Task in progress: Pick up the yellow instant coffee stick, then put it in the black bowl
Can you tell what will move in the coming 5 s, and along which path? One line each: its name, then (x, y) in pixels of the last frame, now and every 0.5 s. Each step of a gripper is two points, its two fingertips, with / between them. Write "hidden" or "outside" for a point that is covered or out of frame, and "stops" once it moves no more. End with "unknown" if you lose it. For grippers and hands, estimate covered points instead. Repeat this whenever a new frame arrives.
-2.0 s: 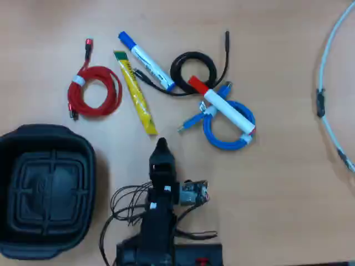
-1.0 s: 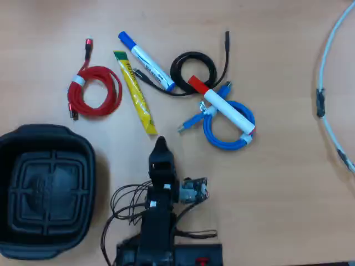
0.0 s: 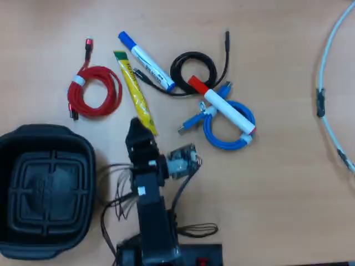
yellow instant coffee stick: (136, 94) (136, 94) (136, 94) (136, 94) (136, 94) (136, 94) (132, 95) (129, 99) (125, 100) (105, 102) (73, 134)
gripper: (134, 117)/(144, 143) (130, 82)/(131, 112) (136, 81)/(123, 106) (145, 86)/(124, 104) (152, 94)/(129, 106) (152, 96)/(129, 106) (139, 102)/(129, 106) (131, 105)/(129, 106) (130, 98)/(129, 98) (109, 99)/(108, 99) (78, 129)/(77, 130)

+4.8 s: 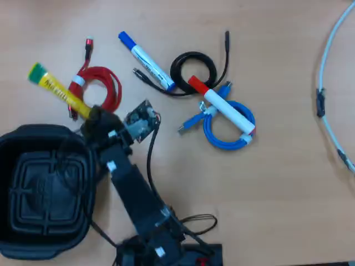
yellow instant coffee stick: (89, 114) (50, 164) (40, 186) (43, 190) (49, 190) (52, 191) (53, 194) stops
gripper: (91, 113)/(91, 114) (56, 160)/(56, 162) (44, 182)/(44, 184) (54, 185)/(55, 186) (62, 184)/(63, 185) (61, 171)/(66, 188) (68, 177)/(73, 195) (52, 181)/(58, 200) (63, 152)/(66, 172) (99, 117)/(107, 135) (143, 132)/(148, 149)

